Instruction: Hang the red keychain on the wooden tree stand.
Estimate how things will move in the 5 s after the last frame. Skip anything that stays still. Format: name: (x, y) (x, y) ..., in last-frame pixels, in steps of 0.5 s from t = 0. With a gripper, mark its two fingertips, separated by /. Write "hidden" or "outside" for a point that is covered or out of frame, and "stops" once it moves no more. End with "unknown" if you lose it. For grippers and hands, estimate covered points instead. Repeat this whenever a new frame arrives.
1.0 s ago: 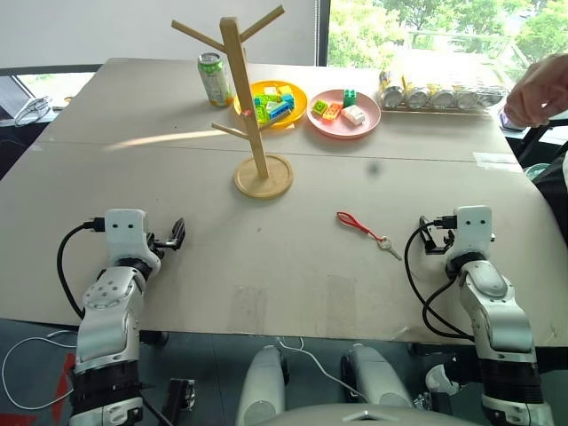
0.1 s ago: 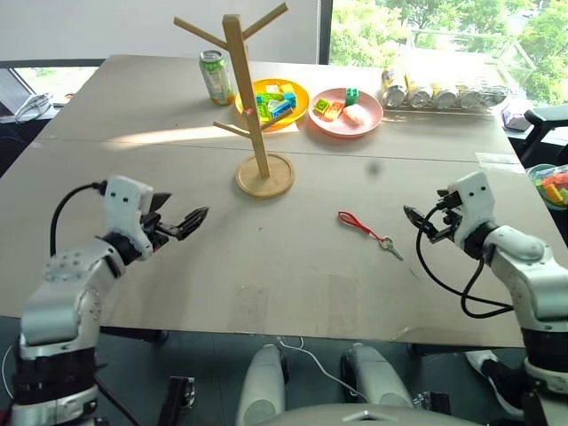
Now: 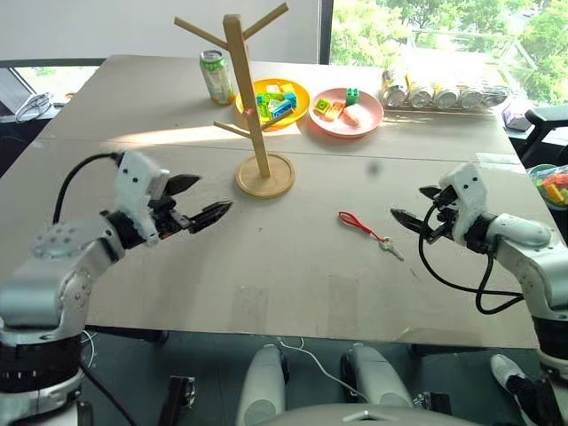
red keychain with key: (368, 233) (368, 233) (368, 233) (359, 224) (311, 153) (267, 126) (257, 136) (254, 134) (258, 124) stops
left gripper: (233, 202)/(201, 178) (262, 227)/(241, 191) (292, 251)/(281, 205) (292, 236)/(276, 192) (229, 164)/(198, 136) (189, 149)/(150, 125) (188, 146)/(148, 122) (187, 141)/(147, 115) (192, 142)/(152, 116) stops
right gripper: (390, 210)/(419, 189) (374, 224)/(394, 205) (357, 238)/(368, 221) (354, 223)/(358, 217) (313, 156)/(317, 150) (271, 128)/(274, 122) (264, 134)/(266, 128) (262, 132)/(265, 127) (266, 123)/(270, 117) stops

